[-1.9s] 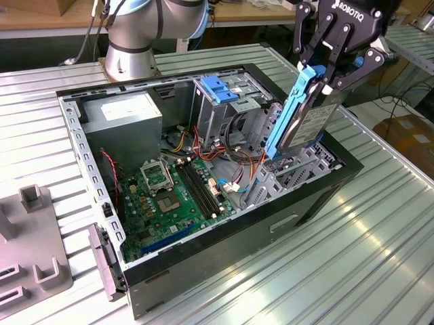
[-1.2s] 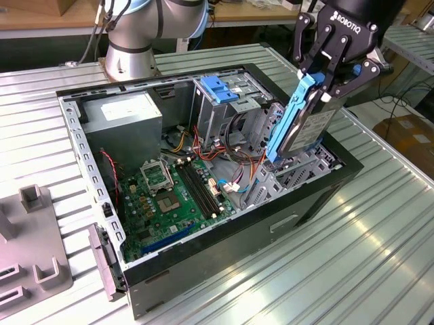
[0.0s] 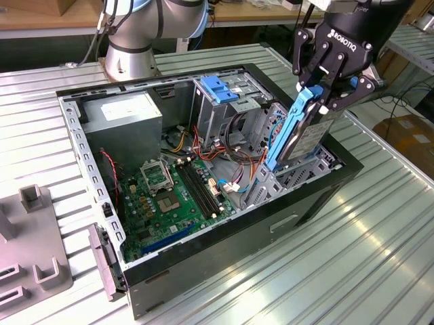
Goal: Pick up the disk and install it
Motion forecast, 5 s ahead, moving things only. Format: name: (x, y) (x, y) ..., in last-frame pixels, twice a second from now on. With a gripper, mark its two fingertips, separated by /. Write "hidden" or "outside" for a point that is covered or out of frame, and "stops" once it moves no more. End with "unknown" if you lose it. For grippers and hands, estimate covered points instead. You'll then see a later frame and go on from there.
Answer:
hard disk in blue caddy: (308, 125) (307, 126) (306, 128) (305, 131) (304, 133) (303, 136) (301, 139) (299, 142) (297, 145) (295, 148) (294, 151)
black two-finger gripper: (304, 110)/(315, 123) (303, 112)/(315, 124) (302, 114)/(314, 126) (301, 117)/(313, 129) (300, 119)/(311, 131) (299, 122)/(310, 134) (297, 125)/(308, 137) (295, 129)/(306, 140) (293, 132)/(304, 144) (291, 136)/(301, 147) (289, 139)/(299, 151)

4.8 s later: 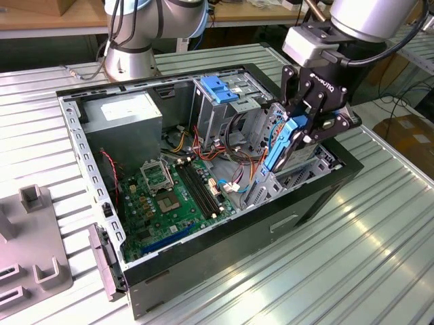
hard disk in blue caddy: (294, 150) (292, 153) (291, 156) (289, 159) (288, 162) (280, 174) (277, 179) stops
black two-finger gripper: (290, 138)/(300, 150) (288, 142)/(297, 153) (285, 145)/(295, 156) (283, 148)/(293, 160) (282, 151)/(292, 162) (277, 147)/(293, 164) (277, 148)/(291, 162) (282, 153)/(286, 157) stops

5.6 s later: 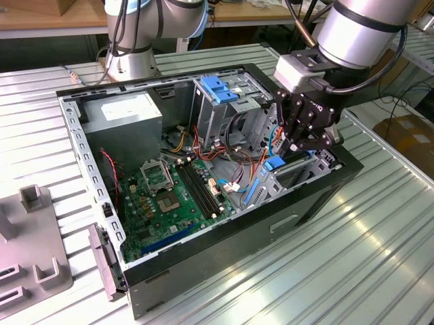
black two-finger gripper: (283, 153)/(287, 157) (288, 151)/(292, 155) (294, 149)/(298, 153) (299, 146)/(303, 150) (303, 144)/(307, 148) (305, 140)/(309, 144) (302, 134)/(306, 138) (299, 129)/(303, 132) (294, 124)/(298, 127) (290, 119)/(294, 122) (289, 117)/(293, 120)

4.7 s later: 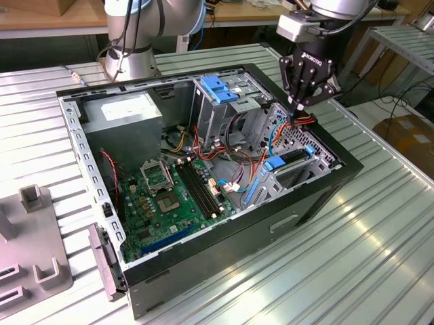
black two-finger gripper: (288, 117)/(292, 120) (289, 117)/(293, 120) (291, 117)/(295, 120) (292, 117)/(296, 119) (294, 116)/(298, 118) (296, 116)/(300, 118) (297, 115)/(302, 117) (298, 115)/(303, 116) (299, 114)/(305, 116) (299, 113)/(307, 116) (299, 111)/(309, 115)

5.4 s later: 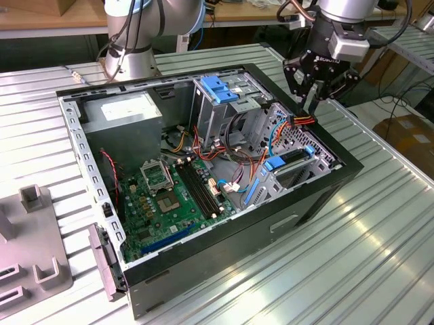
black two-finger gripper: (300, 110)/(311, 115) (301, 111)/(312, 116) (302, 112)/(314, 117) (304, 114)/(315, 118) (304, 114)/(316, 118) (305, 115)/(316, 118) (306, 116)/(316, 119) (308, 118)/(317, 120) stops

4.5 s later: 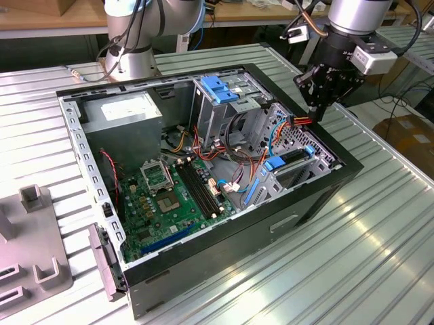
multicolored power cable with black connector: (293, 123) (293, 123) (293, 123) (293, 123) (293, 123) (292, 123) (290, 123) (289, 124) (287, 125) (285, 126) (283, 127)
black two-finger gripper: (311, 120)/(317, 122) (309, 119)/(319, 122) (310, 120)/(317, 122) (311, 120)/(317, 122) (312, 120)/(317, 122) (311, 120)/(316, 122) (309, 121)/(314, 123) (307, 123)/(312, 125) (305, 125)/(311, 127) (303, 126)/(309, 128) (302, 128)/(307, 130)

